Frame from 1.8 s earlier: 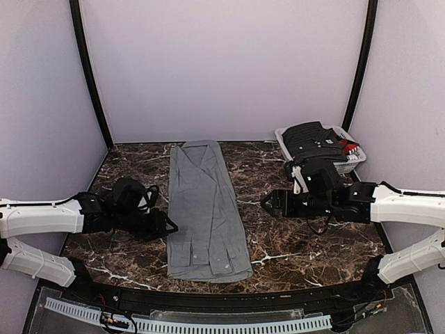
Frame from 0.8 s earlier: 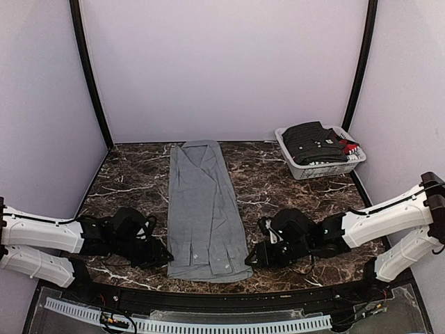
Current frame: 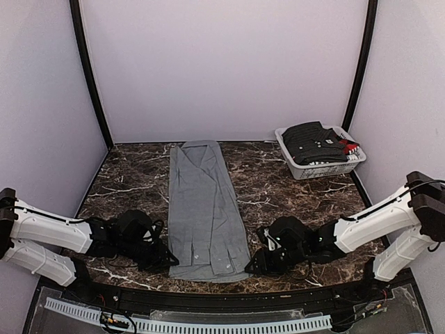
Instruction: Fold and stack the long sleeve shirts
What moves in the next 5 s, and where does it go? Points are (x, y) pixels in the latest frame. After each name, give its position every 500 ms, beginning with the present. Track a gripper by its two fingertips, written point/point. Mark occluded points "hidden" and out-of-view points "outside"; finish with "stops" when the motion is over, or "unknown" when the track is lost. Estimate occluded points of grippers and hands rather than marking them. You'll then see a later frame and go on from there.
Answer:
grey long sleeve shirt: (204, 216) (204, 216) (203, 214) (197, 194) (198, 185) (200, 186) (205, 190) (205, 186) (204, 183) stops
robot's left gripper: (174, 266)/(178, 263) (174, 268)/(177, 266) (175, 262)/(176, 262) (171, 226)/(171, 226) (171, 201)/(171, 201) (179, 209)/(180, 209) (178, 204)/(178, 204) (178, 195)/(179, 195) (178, 196)/(178, 195) (167, 191)/(178, 178) (168, 181)/(174, 176)
robot's right gripper: (246, 270)/(253, 271) (240, 267)/(245, 268) (238, 259)/(238, 259) (228, 216)/(228, 216) (221, 192)/(221, 192) (229, 206)/(229, 206) (231, 202)/(231, 202) (226, 188)/(226, 188) (224, 182)/(224, 182) (218, 174)/(228, 180) (222, 173)/(225, 174)

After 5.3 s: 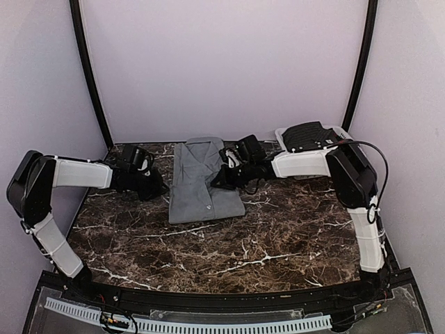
robot's left gripper: (166, 191)/(169, 189) (174, 189)/(175, 189) (176, 190)/(177, 189) (177, 190)/(178, 189) (178, 186)/(179, 185) (178, 186)/(179, 185) (178, 185)/(179, 184) (178, 185)/(179, 184) (177, 185)/(179, 184) (178, 185)/(179, 184) (172, 181)/(175, 179)
robot's right gripper: (212, 185)/(213, 185) (205, 187)/(209, 189) (204, 181)/(210, 185) (209, 168)/(216, 173) (207, 175)/(215, 178) (206, 182)/(212, 183) (201, 170)/(204, 171) (203, 175)/(211, 177) (203, 175)/(208, 176) (204, 175)/(204, 175) (210, 174)/(210, 174)

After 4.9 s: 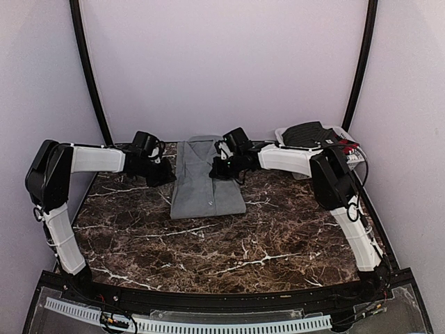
grey long sleeve shirt: (206, 180) (206, 180) (206, 180) (208, 180) (209, 180) (211, 180) (218, 187) (222, 196) stops
robot's left gripper: (174, 180)/(176, 179) (174, 187)/(178, 184) (212, 181)/(215, 179) (219, 184)/(223, 181) (215, 184)/(220, 181) (212, 196)/(217, 193) (206, 218)/(212, 216) (201, 207)/(207, 205) (192, 205)/(197, 203) (190, 207)/(195, 204) (182, 213)/(188, 211)
robot's right gripper: (210, 176)/(210, 176) (211, 175)/(216, 176) (228, 169)/(234, 171) (239, 174)/(244, 176) (217, 170)/(221, 171) (223, 180)/(226, 182) (233, 201)/(236, 203) (239, 201)/(242, 203) (248, 198)/(251, 199) (247, 191)/(252, 192) (254, 205)/(261, 205)

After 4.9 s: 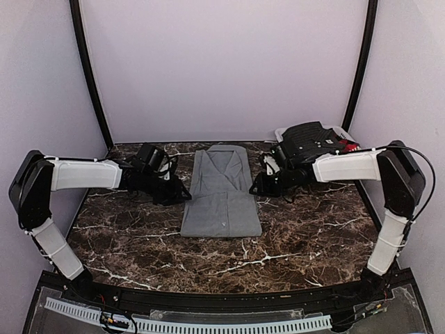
grey long sleeve shirt: (221, 193) (221, 193) (221, 193) (221, 193) (221, 193) (221, 193) (221, 195) (221, 204) (222, 192) (223, 186) (221, 215)
robot's left gripper: (185, 201)/(191, 198) (174, 236)/(181, 234) (176, 240)/(182, 238) (178, 241)/(184, 239) (180, 239)/(186, 237) (185, 236)/(190, 235) (188, 236)/(188, 236) (184, 244)/(185, 244) (188, 189)/(188, 189) (198, 175)/(199, 175) (190, 203)/(190, 203)
robot's right gripper: (250, 192)/(257, 193) (262, 226)/(268, 227) (258, 233)/(264, 234) (256, 234)/(261, 234) (255, 234)/(260, 235) (254, 235)/(259, 235) (257, 237)/(257, 237) (262, 244)/(262, 244) (252, 174)/(252, 174) (242, 170)/(242, 170) (251, 204)/(251, 204)

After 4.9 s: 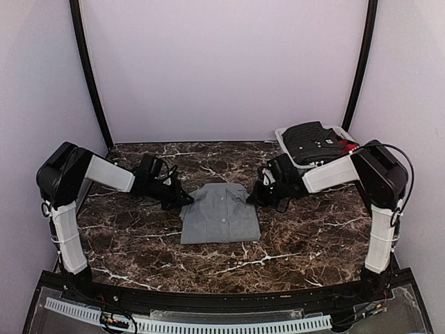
grey long sleeve shirt: (220, 214) (222, 219) (222, 221) (222, 220) (222, 219) (222, 219) (222, 219) (222, 219) (224, 219) (218, 218) (211, 218)
robot's left gripper: (192, 201)/(192, 200) (182, 198)/(187, 190) (190, 193)/(193, 191) (205, 199)/(207, 198) (200, 199)/(203, 197) (186, 188)/(192, 184) (175, 211)/(185, 205) (177, 224)/(191, 217) (184, 226)/(194, 222) (193, 225)/(198, 223) (193, 224)/(193, 223)
robot's right gripper: (248, 200)/(248, 200) (253, 195)/(261, 198) (237, 187)/(241, 188) (234, 199)/(238, 199) (239, 194)/(243, 195) (244, 184)/(251, 185) (239, 200)/(247, 200) (246, 211)/(254, 211) (250, 213)/(258, 213) stops

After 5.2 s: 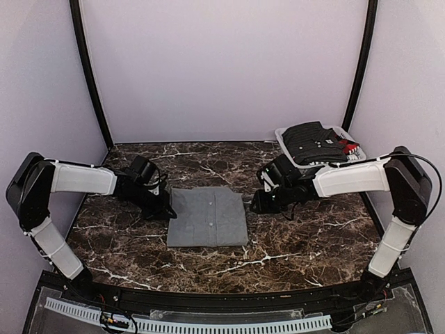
grey long sleeve shirt: (207, 217) (202, 211) (194, 198) (187, 187) (187, 187) (197, 196) (210, 208) (210, 208) (210, 208) (213, 209) (224, 219)
robot's left gripper: (175, 217)/(176, 217) (171, 203)/(172, 203) (175, 182)/(176, 181) (193, 158)/(194, 158) (200, 169)/(201, 169) (219, 185)/(221, 184) (223, 184)/(237, 178) (168, 206)/(182, 200) (172, 220)/(180, 218) (181, 225)/(184, 224) (176, 236)/(184, 234)
robot's right gripper: (250, 209)/(258, 209) (233, 212)/(236, 212) (222, 214)/(223, 214) (178, 207)/(181, 209) (187, 209)/(191, 212) (230, 186)/(238, 191) (256, 193)/(268, 197) (236, 213)/(245, 213) (237, 227)/(246, 226) (243, 235)/(246, 234) (262, 245)/(263, 245)

